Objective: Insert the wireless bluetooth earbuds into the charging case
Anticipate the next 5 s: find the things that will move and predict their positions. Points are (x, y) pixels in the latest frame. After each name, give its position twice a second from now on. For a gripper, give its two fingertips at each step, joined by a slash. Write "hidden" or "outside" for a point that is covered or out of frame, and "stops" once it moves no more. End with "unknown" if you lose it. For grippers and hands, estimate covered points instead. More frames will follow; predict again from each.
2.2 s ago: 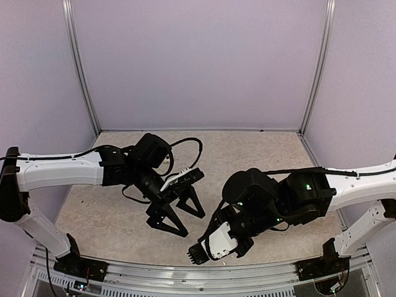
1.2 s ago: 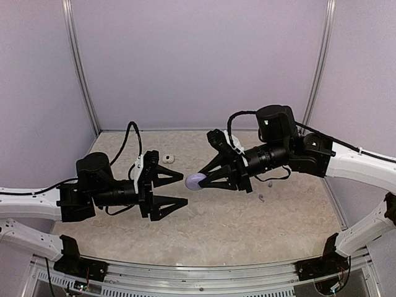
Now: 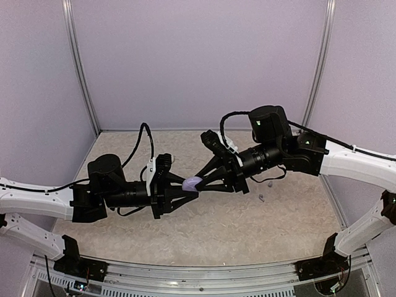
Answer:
purple charging case: (192, 184) (192, 183) (189, 186) (186, 187) (175, 177) (173, 173) (175, 174) (175, 174) (171, 171) stops
purple earbud: (261, 197) (261, 197) (261, 197) (261, 197) (261, 197) (261, 197) (261, 197) hidden hidden hidden (230, 222)
robot's left gripper: (196, 185)/(198, 195) (197, 187)/(198, 194) (193, 189)/(195, 197) (191, 192)/(191, 199) (178, 180)/(180, 186) (178, 178)/(179, 184) (179, 179)/(181, 185) (179, 179)/(181, 185) (175, 175)/(177, 182) stops
robot's right gripper: (197, 186)/(196, 180) (197, 185)/(196, 179) (197, 185)/(195, 173) (199, 170)/(200, 157) (224, 160)/(230, 150) (246, 182)/(254, 177) (256, 197)/(264, 192) (259, 200)/(264, 197) (259, 200)/(262, 199) (239, 216)/(241, 215) (225, 214)/(232, 210)

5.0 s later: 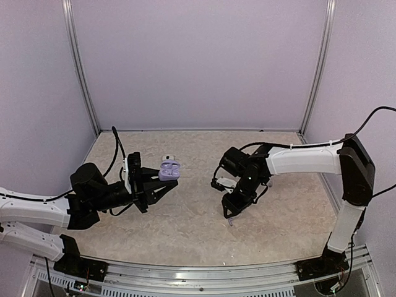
purple charging case: (170, 171) (168, 171) (169, 173) (169, 173) (170, 173) (170, 173) (170, 172) (168, 171) (165, 168) (163, 164) (162, 162)
purple earbud: (230, 222) (230, 222) (230, 222) (230, 224) (230, 224) hidden (230, 225) hidden (209, 155) (196, 150) (177, 155)
robot's left gripper: (174, 174)/(176, 181) (173, 175)/(175, 182) (174, 176)/(176, 183) (174, 176)/(176, 183) (174, 176)/(176, 183) (174, 176)/(176, 183) (174, 176)/(176, 183) (173, 177)/(175, 183) (169, 172)/(171, 177) (167, 166)/(170, 171) (168, 166)/(170, 171)
robot's right gripper: (226, 217)/(233, 212) (227, 215)/(232, 211) (228, 221)/(233, 217) (225, 224)/(230, 219) (226, 223)/(231, 218) (226, 225)/(230, 221) (226, 223)/(228, 221) (220, 203)/(222, 202) (209, 160)/(211, 158) (196, 146)/(198, 142) (175, 154)/(176, 149)

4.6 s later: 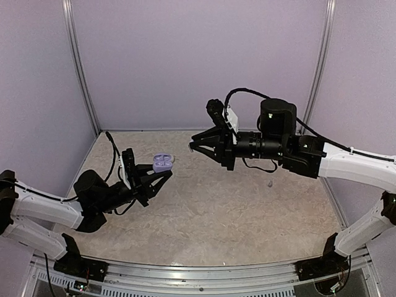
purple charging case: (163, 163) (161, 162) (158, 165) (157, 167) (157, 167) (156, 166) (154, 164) stops
purple earbud: (191, 148) (172, 158) (163, 161) (160, 162) (158, 161) (156, 162) stops
robot's left gripper: (167, 166)/(170, 171) (167, 166)/(170, 171) (166, 169)/(168, 175) (165, 170)/(167, 177) (165, 170)/(167, 177) (165, 169)/(167, 176) (164, 168)/(166, 175) (161, 165)/(163, 172) (159, 166)/(161, 172) (159, 166)/(161, 173) (161, 168)/(163, 175)
robot's right gripper: (191, 145)/(192, 141) (171, 159)/(172, 154) (164, 163)/(165, 157) (160, 164)/(161, 159) (157, 164)/(158, 159) (156, 165)/(157, 160) (156, 164)/(158, 157) (156, 165)/(159, 155) (158, 164)/(161, 155) (159, 165)/(160, 161) (159, 163)/(160, 160)

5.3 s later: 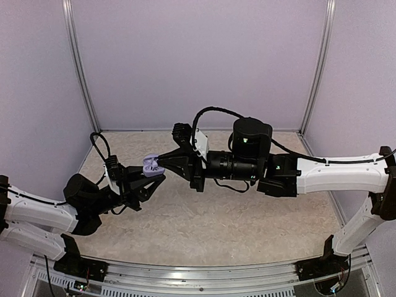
purple earbud: hidden hidden hidden (270, 184) (270, 184) hidden hidden hidden hidden hidden (221, 221)
robot's right gripper: (158, 163)/(159, 160) (154, 163)/(155, 161) (154, 160)/(155, 157) (196, 123)/(202, 115) (251, 153)/(259, 151) (263, 179)/(273, 178) (264, 185)/(274, 184) (267, 183)/(272, 183) (236, 197)/(238, 195) (216, 225)/(220, 216) (222, 222)/(226, 214)

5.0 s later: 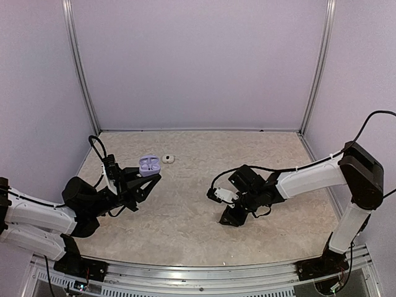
purple charging case: (150, 166) (150, 166) (149, 168) (148, 167) (148, 167) (147, 169) (148, 174) (153, 183) (158, 190) (161, 191) (164, 193)
purple earbud: (153, 166) (153, 167) (152, 168) (152, 168) (152, 168) (151, 170) (151, 175) (157, 184) (161, 191) hidden hidden
purple earbud: (221, 222) (222, 221) (222, 221) (221, 221) (221, 221) (219, 219) (203, 185) hidden hidden hidden hidden
robot's left gripper: (157, 168)/(158, 174) (157, 169)/(159, 175) (156, 170)/(158, 176) (155, 170)/(157, 176) (155, 170)/(157, 176) (154, 172)/(156, 178) (155, 177)/(156, 183) (160, 190)/(160, 197) (167, 195)/(166, 202) (169, 197)/(168, 203) (172, 198)/(172, 205)
robot's right gripper: (222, 222)/(226, 213) (227, 225)/(231, 216) (227, 224)/(231, 215) (224, 225)/(228, 216) (222, 223)/(224, 217) (221, 221)/(223, 218) (205, 183)/(206, 179) (190, 184)/(190, 178) (179, 193)/(178, 188) (176, 193)/(175, 188) (173, 195)/(173, 190)

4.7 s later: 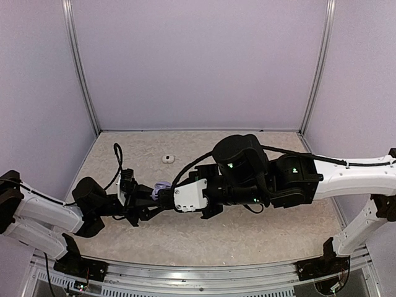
purple charging case: (162, 191) (166, 194) (166, 195) (166, 195) (165, 192) (164, 189) (164, 189) (164, 189) (166, 189) (171, 188) (175, 186)
purple earbud: hidden hidden hidden hidden hidden (167, 191) (168, 191) hidden (170, 191) (174, 191) (179, 189)
purple earbud: hidden hidden hidden (162, 196) (161, 193) (160, 190) (160, 190) (160, 189) (162, 189) (166, 189) (171, 187)
robot's left gripper: (170, 197)/(169, 204) (173, 199)/(172, 206) (174, 203)/(174, 210) (174, 202)/(173, 209) (172, 196)/(172, 203) (171, 194)/(170, 200) (171, 194)/(171, 201) (171, 193)/(171, 200) (173, 193)/(173, 200) (177, 191)/(177, 198) (180, 190)/(181, 196)
robot's right gripper: (175, 194)/(174, 189) (173, 197)/(172, 192) (174, 204)/(172, 198) (173, 210)/(170, 197) (170, 209)/(167, 193) (173, 208)/(170, 190) (174, 208)/(171, 191) (178, 183)/(178, 162) (180, 159)/(184, 144) (174, 172)/(178, 158) (168, 176)/(171, 160)

